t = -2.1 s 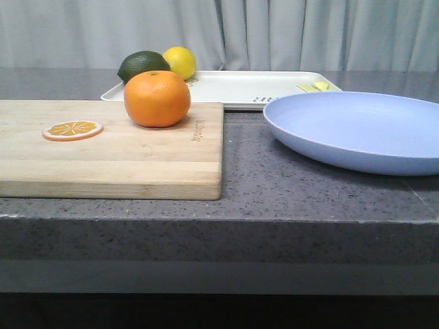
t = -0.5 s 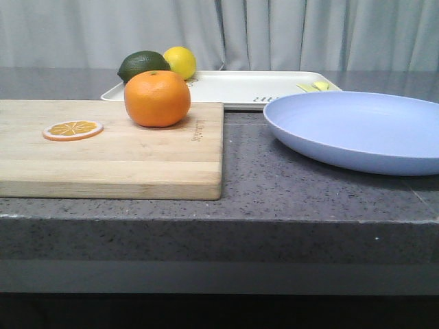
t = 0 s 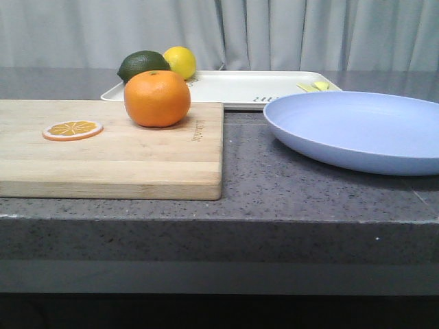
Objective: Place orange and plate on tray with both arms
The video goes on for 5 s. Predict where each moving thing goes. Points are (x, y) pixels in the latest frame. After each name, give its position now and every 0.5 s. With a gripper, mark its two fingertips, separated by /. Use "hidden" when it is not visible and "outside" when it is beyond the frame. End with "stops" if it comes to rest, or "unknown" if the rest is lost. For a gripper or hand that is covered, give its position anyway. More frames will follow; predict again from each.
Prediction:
whole orange: (157, 99) (157, 99) (157, 99) (157, 99) (155, 99) (162, 67) (200, 36) (278, 49) (350, 85) (358, 101) (361, 67)
left gripper: outside outside outside (54, 29)/(127, 35) (114, 90)/(181, 104) (134, 70)/(199, 85) (176, 41)/(234, 50) (251, 54)/(314, 64) (321, 88)/(393, 104) (327, 102)/(400, 121) (327, 72)/(406, 87)

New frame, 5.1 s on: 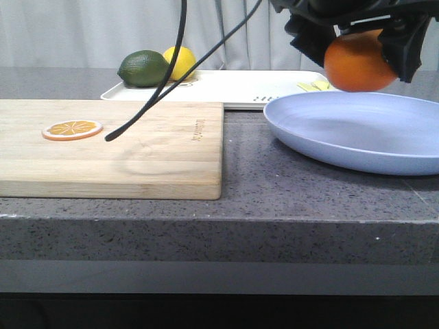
whole orange: (361, 61) (358, 106) (359, 113) (361, 112) (361, 112) (361, 112) (361, 112) (361, 113) (357, 115) (346, 92) (276, 26)
light blue plate: (364, 132) (364, 132) (364, 132) (364, 132) (364, 132) (364, 132) (364, 132) (363, 132) (360, 131) (351, 108) (284, 41)
left gripper: (327, 66)/(407, 82) (327, 108)/(402, 127) (324, 118)/(402, 138) (311, 42)/(400, 53) outside outside outside outside outside outside outside

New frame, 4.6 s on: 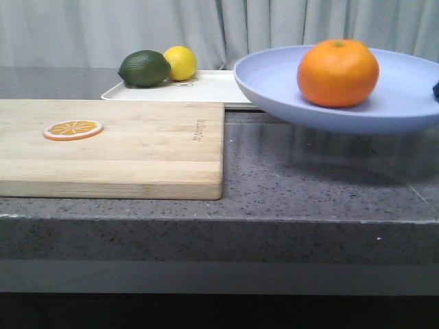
whole orange: (338, 73) (264, 17) (227, 39) (226, 52) (224, 65) (224, 73) stops
light blue plate: (344, 88) (273, 33) (233, 50) (232, 63) (232, 76) (232, 84) stops
right gripper: (434, 91)/(438, 113) (341, 41)/(351, 52) (289, 62)/(294, 71) outside outside outside outside outside outside outside outside

